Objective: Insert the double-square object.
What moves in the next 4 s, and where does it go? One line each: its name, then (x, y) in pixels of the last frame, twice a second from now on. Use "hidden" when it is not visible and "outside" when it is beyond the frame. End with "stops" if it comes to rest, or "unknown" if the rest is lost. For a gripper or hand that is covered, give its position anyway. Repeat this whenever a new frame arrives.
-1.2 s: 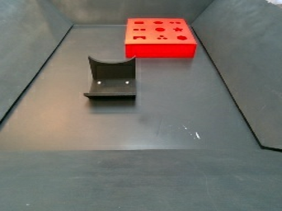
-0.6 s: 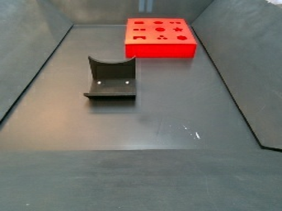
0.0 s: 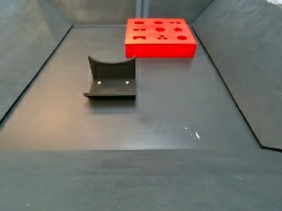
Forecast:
blue-gray double-square peg: (143, 8) (137, 8) (138, 11) (138, 11) (138, 13) (140, 13) stops

